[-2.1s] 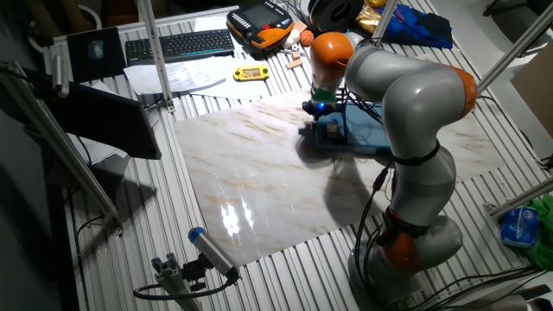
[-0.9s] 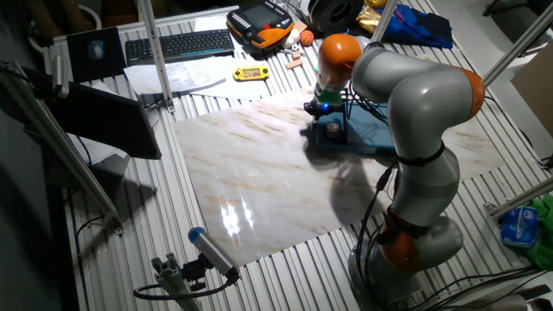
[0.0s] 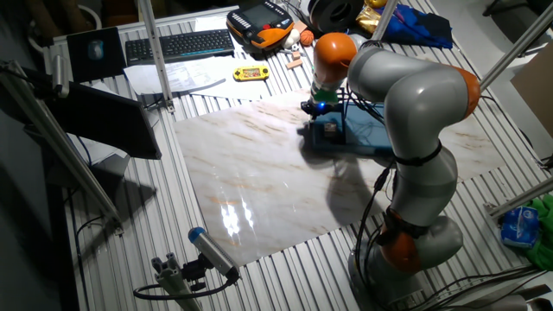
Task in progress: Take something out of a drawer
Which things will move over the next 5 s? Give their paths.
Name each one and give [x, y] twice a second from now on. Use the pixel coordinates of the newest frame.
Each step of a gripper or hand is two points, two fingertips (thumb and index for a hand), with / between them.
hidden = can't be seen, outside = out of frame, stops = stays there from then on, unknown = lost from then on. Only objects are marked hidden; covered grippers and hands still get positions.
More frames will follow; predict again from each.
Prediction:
gripper: [312, 118]/[312, 118] [310, 117]/[311, 117] [307, 117]/[308, 117] [306, 118]/[306, 118] [302, 117]/[309, 117] [306, 113]/[315, 113] [314, 115]/[322, 115] [316, 120]/[328, 119] [314, 122]/[330, 121] [313, 123]/[334, 122] [313, 126]/[334, 125]

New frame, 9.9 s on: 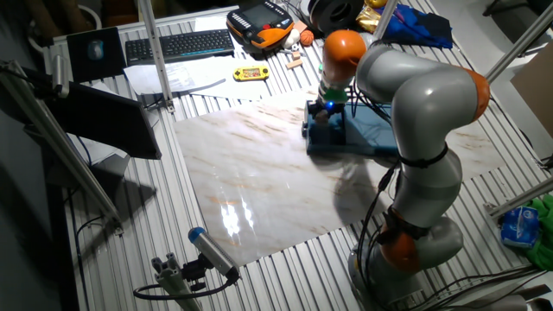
small printed box: [322, 117] [313, 114] [302, 110] [294, 115] [285, 121] [281, 125] [279, 129] [278, 132] stops
gripper: [313, 118]/[325, 118] [308, 111]/[320, 111] [296, 109]/[309, 111] [283, 117]/[296, 118] [276, 122]/[288, 122] [273, 127]/[286, 127] [271, 130]/[283, 130] [271, 131]/[283, 131] [271, 132]/[282, 130] [271, 131]/[283, 130] [267, 130]/[287, 128]

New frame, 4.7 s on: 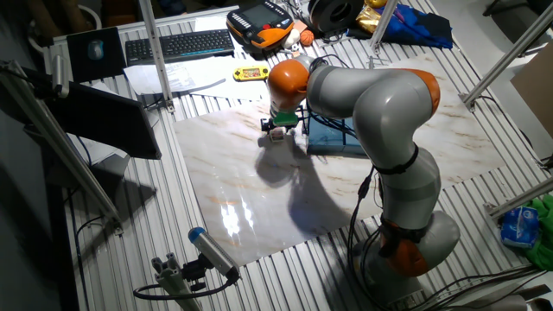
gripper: [269, 132]/[284, 130] [269, 128]/[291, 126] [284, 120]/[299, 118] [294, 114]/[301, 113] [304, 112]/[304, 112] [309, 113]/[309, 113] [309, 113]/[309, 113] [309, 113]/[309, 113] [310, 113]/[310, 113] [314, 110]/[314, 110] [315, 107]/[315, 107]

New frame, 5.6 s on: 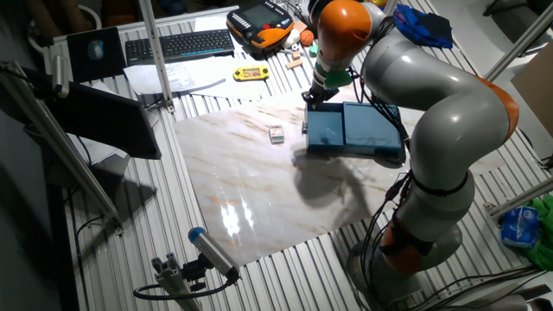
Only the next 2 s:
human hand: outside [203, 4]/[200, 10] [210, 21]/[207, 31] [212, 23]/[209, 34] [215, 25]/[211, 37]

